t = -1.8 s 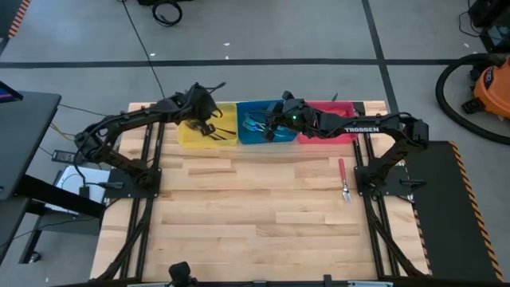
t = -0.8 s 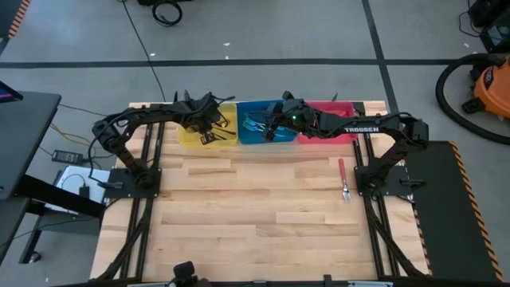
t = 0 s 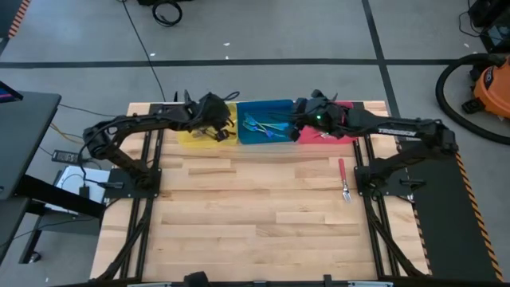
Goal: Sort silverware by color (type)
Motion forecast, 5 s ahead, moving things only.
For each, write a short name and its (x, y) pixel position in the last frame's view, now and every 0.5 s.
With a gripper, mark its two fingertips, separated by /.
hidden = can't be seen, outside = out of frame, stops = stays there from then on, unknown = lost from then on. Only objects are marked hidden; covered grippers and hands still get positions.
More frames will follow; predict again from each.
pink-handled fork: (344, 180) (344, 180) (344, 180) (344, 180) (344, 180) (344, 180) (344, 180) (342, 177) (337, 169) (325, 141) (323, 104)
robot's left gripper: (224, 115)/(226, 120) (246, 118)/(248, 124) (249, 118)/(251, 124) (249, 118)/(252, 124) (249, 118)/(252, 124) (249, 119)/(252, 124) (249, 119)/(252, 124) (249, 119)/(252, 124) (249, 119)/(252, 125) (249, 119)/(252, 125) (244, 104)/(247, 110)
robot's right gripper: (285, 112)/(289, 107) (309, 136)/(313, 130) (338, 174)/(344, 169) (344, 194)/(350, 189) (348, 204)/(353, 198) (347, 205)/(352, 199) (347, 201)/(350, 197) (354, 198)/(354, 198) (352, 189)/(353, 188) (328, 157)/(328, 157) (327, 122)/(327, 122)

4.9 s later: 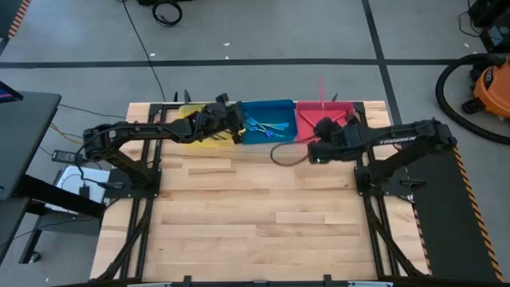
pink-handled fork: (323, 104) (325, 103) (327, 103) (326, 106) (324, 111) (322, 125) stops
robot's left gripper: (247, 110)/(249, 115) (233, 91)/(236, 96) (232, 84)/(235, 89) (232, 86)/(235, 91) (231, 86)/(235, 91) (231, 86)/(235, 91) (231, 86)/(234, 91) (220, 93)/(223, 99) (209, 123)/(209, 129) (201, 152)/(201, 158) (203, 165)/(202, 171)
robot's right gripper: (325, 127)/(325, 126) (332, 112)/(332, 112) (325, 117)/(325, 117) (322, 127)/(323, 126) (319, 127)/(320, 126) (318, 129)/(321, 127) (309, 115)/(313, 113) (302, 94)/(306, 90) (310, 103)/(314, 100) (307, 133)/(310, 129) (302, 152)/(303, 147)

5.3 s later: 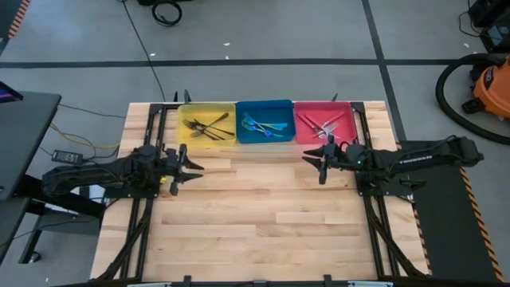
robot's right gripper: (302, 157)/(303, 152) (304, 165)/(305, 160) (304, 166)/(305, 161) (307, 172)/(308, 167) (307, 167)/(308, 162) (316, 149)/(317, 145) (322, 145)/(322, 141) stops

